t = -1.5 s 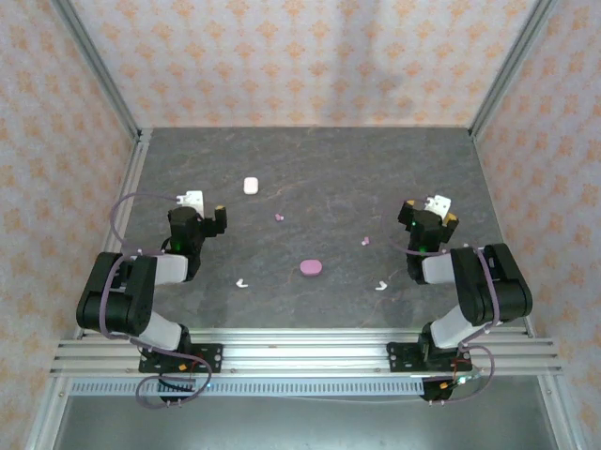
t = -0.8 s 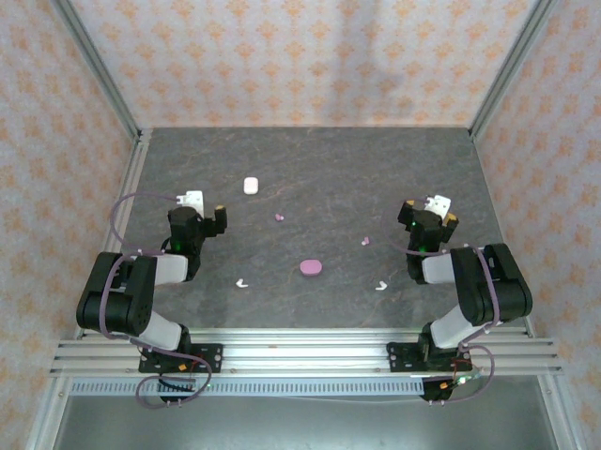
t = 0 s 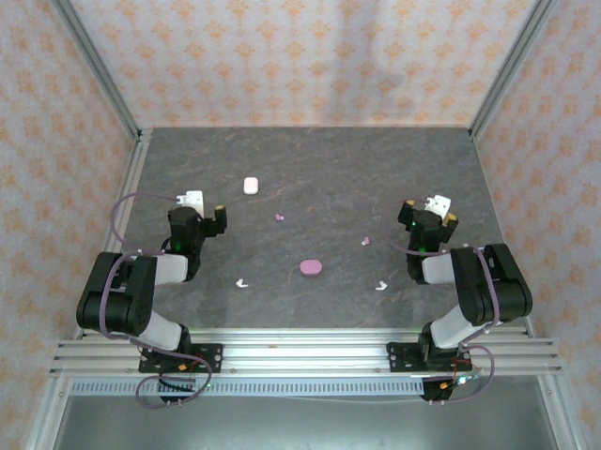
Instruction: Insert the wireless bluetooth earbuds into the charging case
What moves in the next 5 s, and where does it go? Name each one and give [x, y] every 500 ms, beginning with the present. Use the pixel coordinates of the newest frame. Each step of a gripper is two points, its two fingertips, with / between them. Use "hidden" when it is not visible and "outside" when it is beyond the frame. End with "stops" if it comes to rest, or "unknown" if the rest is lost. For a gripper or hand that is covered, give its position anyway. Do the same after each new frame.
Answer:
pink charging case: [311, 267] [311, 267] [311, 267] [311, 267] [311, 267] [311, 264] [312, 258] [312, 252] [315, 243] [318, 237] [321, 235]
robot's left gripper: [185, 208]/[218, 207] [185, 208]/[218, 207] [204, 189]/[234, 193] [279, 248]/[289, 280] [301, 248]/[305, 275] [312, 254]/[314, 279] [311, 264]/[312, 277] [308, 254]/[310, 262] [314, 243]/[317, 252] [316, 239]/[319, 247] [320, 234]/[323, 243]
robot's right gripper: [415, 203]/[446, 214] [415, 203]/[447, 214] [399, 179]/[432, 190] [372, 244]/[397, 257] [366, 248]/[386, 264] [366, 249]/[386, 266] [365, 248]/[384, 265] [356, 241]/[371, 258] [333, 224]/[347, 238] [325, 227]/[337, 240] [320, 232]/[331, 243]

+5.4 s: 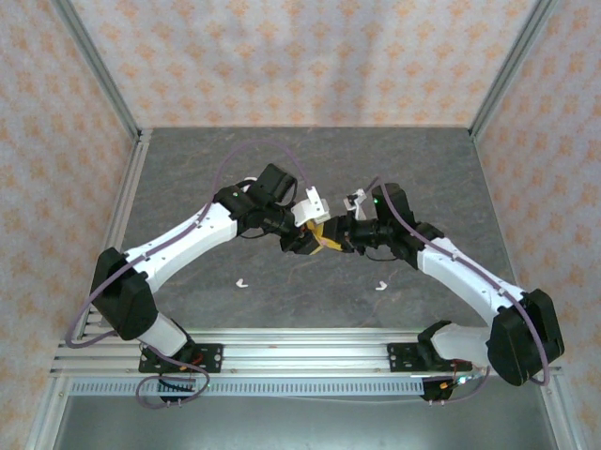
pink charging case: [322, 236] [309, 210] [303, 181] [305, 184] [305, 186] [305, 188] [304, 189] [298, 199] [291, 209] stops
robot's left gripper: [317, 235]/[320, 246] [277, 195]/[294, 217] [283, 183]/[297, 206] [299, 178]/[305, 195] [304, 182]/[310, 200] [306, 185]/[309, 195] [303, 190]/[305, 200] [293, 209]/[296, 219] [288, 211]/[290, 221] stops
robot's right gripper: [317, 235]/[320, 238] [312, 207]/[313, 212] [306, 177]/[306, 184] [308, 182]/[309, 189] [308, 183]/[309, 189] [308, 183]/[309, 189] [316, 173]/[318, 189] [329, 187]/[340, 179] [303, 217]/[314, 200] [299, 217]/[309, 200] [300, 210]/[313, 195]

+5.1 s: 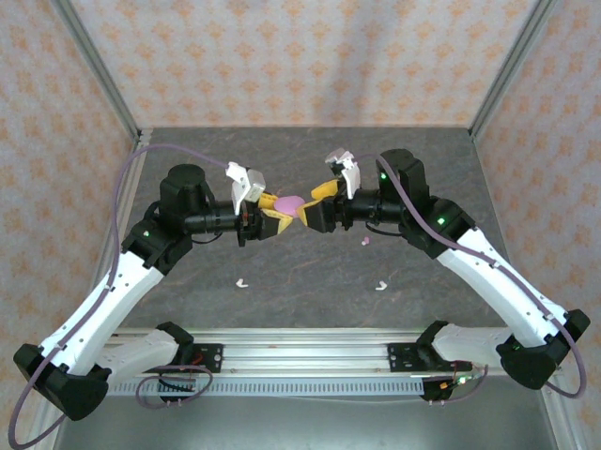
pink charging case: [289, 206] [291, 208] [292, 210] [293, 212] [294, 210] [294, 212] [293, 213] [290, 218] [285, 223] stops
robot's left gripper: [287, 208]/[290, 217] [290, 211]/[293, 221] [290, 212]/[293, 222] [291, 213]/[294, 223] [291, 217]/[294, 227] [291, 217]/[293, 227] [291, 218]/[293, 228] [287, 223]/[290, 233] [282, 227]/[285, 238] stops
robot's right gripper: [300, 209]/[313, 194] [301, 213]/[312, 195] [299, 214]/[305, 203] [300, 211]/[308, 196] [303, 190]/[318, 177] [307, 192]/[322, 178] [319, 171]/[335, 165] [314, 170]/[331, 175] [278, 186]/[290, 186] [274, 204]/[284, 202] [271, 216]/[280, 212]

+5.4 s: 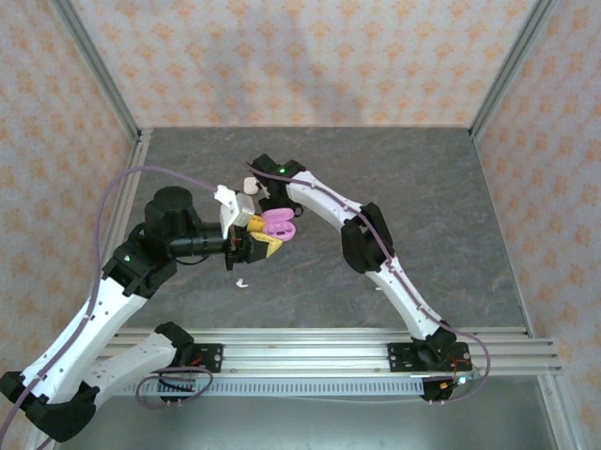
pink charging case: [279, 225] [278, 227] [276, 227] [281, 220] [287, 213] [288, 208] [290, 203] stops
pink earbud: hidden hidden [295, 219] hidden hidden hidden [284, 203] hidden hidden hidden hidden
robot's left gripper: [276, 229]/[279, 239] [276, 230]/[279, 241] [274, 231]/[277, 241] [275, 227]/[279, 238] [285, 216]/[289, 226] [287, 206]/[292, 215] stops
robot's right gripper: [273, 218]/[281, 214] [276, 218]/[282, 215] [288, 219]/[291, 218] [310, 207]/[313, 207] [332, 188]/[335, 189] [313, 197]/[316, 198] [296, 202]/[298, 203] [286, 202]/[289, 201] [285, 202]/[289, 201] [281, 205]/[285, 204] [280, 206]/[288, 204]

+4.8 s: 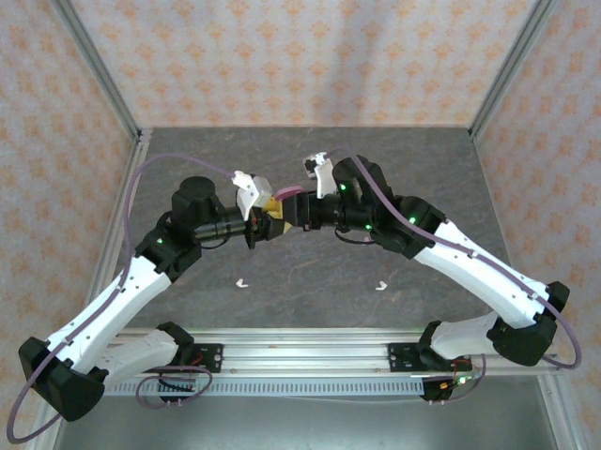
robot's right gripper: [280, 206]/[287, 204] [280, 207]/[288, 205] [283, 206]/[292, 204] [284, 204]/[292, 202] [280, 203]/[288, 201] [282, 203]/[289, 202] [285, 207]/[294, 204] [298, 200]/[305, 198] [355, 186]/[363, 188] [366, 221]/[373, 225] [364, 236]/[371, 239]

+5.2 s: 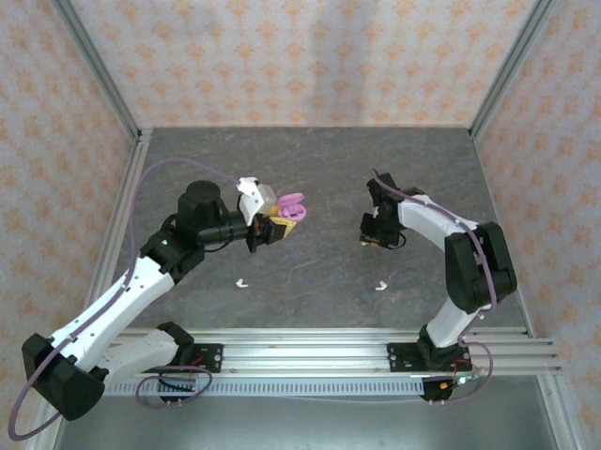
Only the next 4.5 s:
pink earbud: [365, 241] [365, 241] [365, 241] [365, 241] [365, 242] hidden hidden [303, 205] stops
robot's right gripper: [366, 240]/[373, 242] [366, 238]/[372, 239] [364, 236]/[371, 237] [365, 239]/[370, 240] [371, 229]/[374, 230] [367, 195]/[369, 195] [332, 193]/[332, 193] [315, 198]/[316, 198] stops

